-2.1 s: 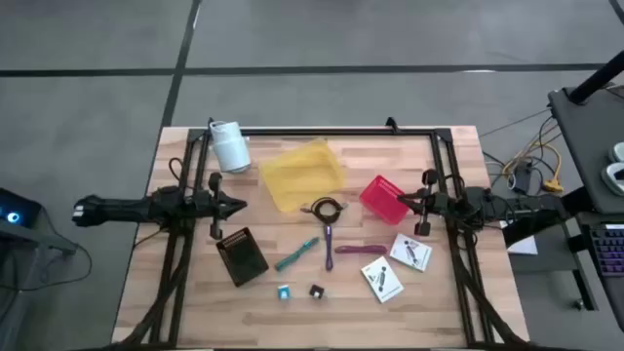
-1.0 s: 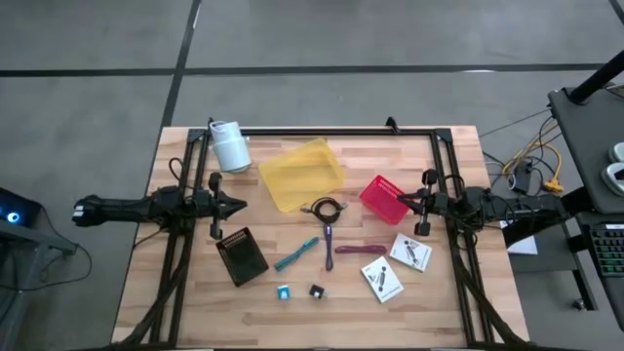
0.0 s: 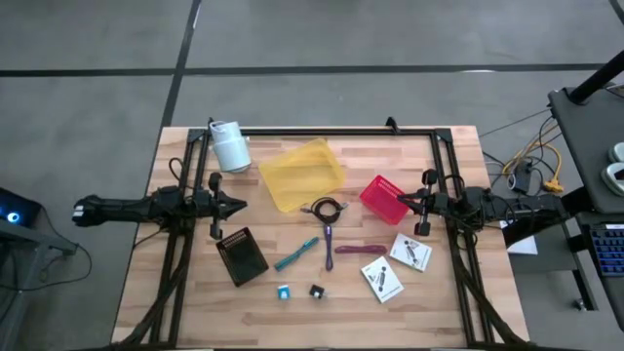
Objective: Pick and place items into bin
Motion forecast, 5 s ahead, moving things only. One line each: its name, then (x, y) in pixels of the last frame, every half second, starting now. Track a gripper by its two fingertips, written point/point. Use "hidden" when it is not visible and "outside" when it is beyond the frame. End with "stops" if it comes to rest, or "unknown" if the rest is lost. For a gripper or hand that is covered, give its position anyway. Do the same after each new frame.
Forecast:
robot's left gripper: (247, 205)/(247, 205) (247, 205)/(247, 205) (247, 205)/(247, 205) (247, 205)/(247, 205) (247, 205)/(247, 205) (247, 205)/(247, 205) (247, 205)/(247, 205) (247, 205)/(247, 205) (247, 205)/(247, 205) (244, 199)/(244, 200) (234, 191)/(234, 191)
robot's right gripper: (395, 197)/(395, 197) (395, 197)/(395, 197) (395, 197)/(395, 197) (395, 197)/(395, 197) (395, 198)/(395, 197) (395, 197)/(395, 197) (395, 197)/(395, 197) (395, 198)/(395, 197) (395, 197)/(395, 197) (396, 198)/(396, 198) (405, 189)/(405, 189)

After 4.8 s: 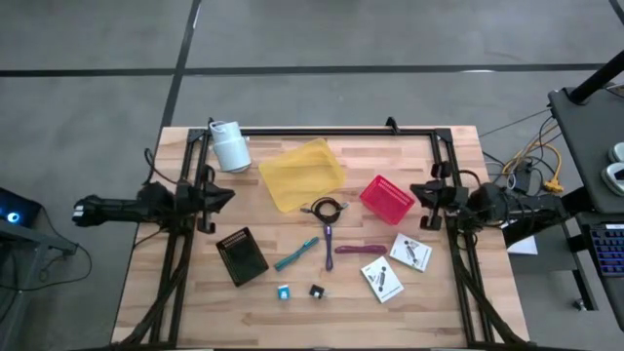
robot's left gripper: (237, 193)/(237, 193) (234, 191)/(234, 191) (236, 186)/(237, 187) (239, 179)/(241, 194) (242, 184)/(243, 198) stops
robot's right gripper: (408, 186)/(408, 186) (401, 191)/(401, 191) (407, 187)/(408, 185) (405, 199)/(405, 186) (394, 218)/(390, 206) (365, 226)/(365, 214) (390, 227)/(393, 217) (409, 242)/(413, 234) (416, 240)/(420, 233) (412, 249)/(415, 241) (414, 248)/(418, 240)

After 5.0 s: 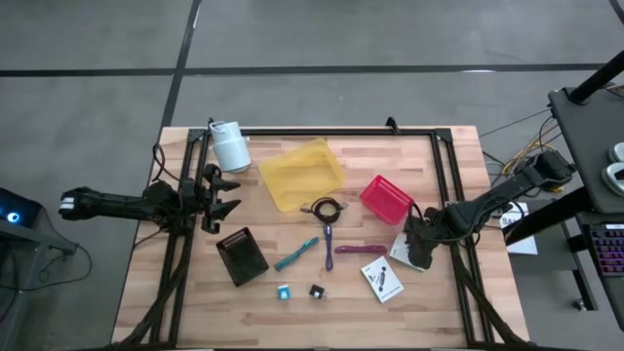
white product box: (410, 253) (409, 252) (409, 253) (409, 253) (408, 254) (408, 255) (406, 256) (404, 256) (399, 255) (392, 252) (384, 249)
robot's right gripper: (414, 248)/(418, 240) (412, 247)/(415, 239) (410, 247)/(413, 239) (411, 248)/(413, 243) (412, 247)/(413, 245) (411, 247)/(411, 246) (409, 248)/(409, 247) (408, 247)/(408, 246) (402, 247)/(402, 246) (394, 241)/(394, 240) (385, 240)/(385, 239)

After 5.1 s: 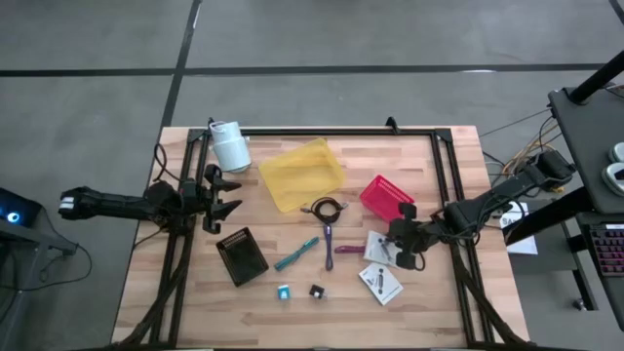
white product box: (382, 249) (371, 243) (362, 240) (356, 236) (346, 215) (341, 188) stops
robot's left gripper: (246, 187)/(246, 201) (247, 188)/(247, 202) (249, 189)/(249, 203) (248, 188)/(249, 203) (248, 187)/(249, 201) (252, 187)/(254, 202) (260, 188)/(262, 203) (272, 188)/(275, 203) (289, 182)/(293, 196) (299, 179)/(303, 193) (310, 175)/(314, 189)
robot's right gripper: (384, 239)/(384, 238) (373, 232)/(373, 231) (363, 229)/(363, 228) (359, 225)/(359, 224) (351, 206)/(351, 205) (351, 178)/(351, 177) (346, 178)/(347, 177) stops

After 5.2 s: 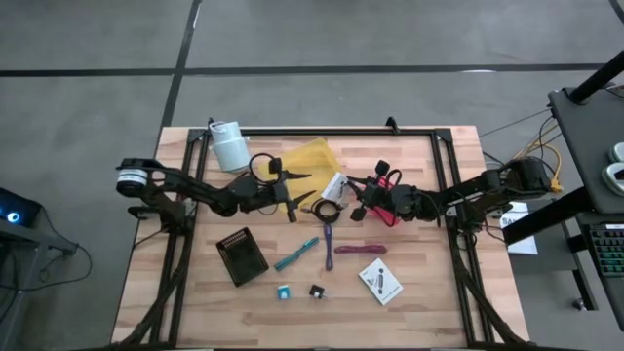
white product box: (336, 189) (338, 181) (338, 179) stops
robot's left gripper: (312, 175)/(316, 189) (312, 176)/(317, 189) (319, 182)/(321, 195) (325, 179)/(328, 192) (330, 175)/(333, 188) (331, 173)/(335, 186) (331, 173)/(335, 186) (331, 173)/(335, 186) (332, 177)/(334, 183) stops

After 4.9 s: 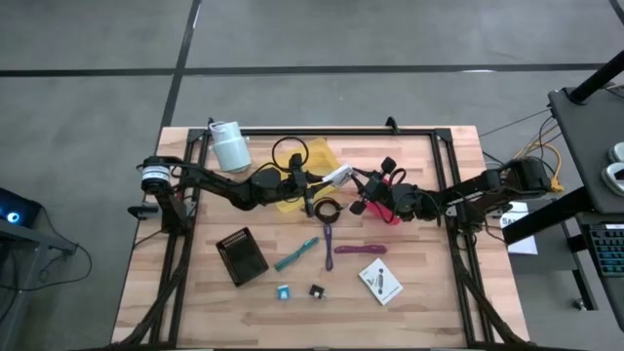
white product box: (338, 175) (338, 174) (337, 173) (336, 172) (333, 172) (325, 173) (313, 179) (309, 185) (308, 193) (294, 199) (274, 209)
robot's left gripper: (332, 179)/(332, 180) (330, 175)/(330, 176) (329, 174)/(329, 174) (328, 174)/(329, 175) (327, 175)/(327, 175) (314, 174)/(314, 174) (305, 179)/(305, 180) (302, 185)/(302, 185) (300, 189)/(300, 190) (287, 195)/(288, 195) (267, 203)/(268, 203)
robot's right gripper: (348, 173)/(350, 170) (346, 176)/(352, 167) (346, 179)/(352, 170) (376, 166)/(386, 161) (377, 166)/(387, 161) (378, 164)/(387, 159) (378, 164)/(387, 159) (378, 164)/(386, 159) (358, 170)/(364, 163) (356, 160)/(361, 153) (349, 162)/(354, 155)

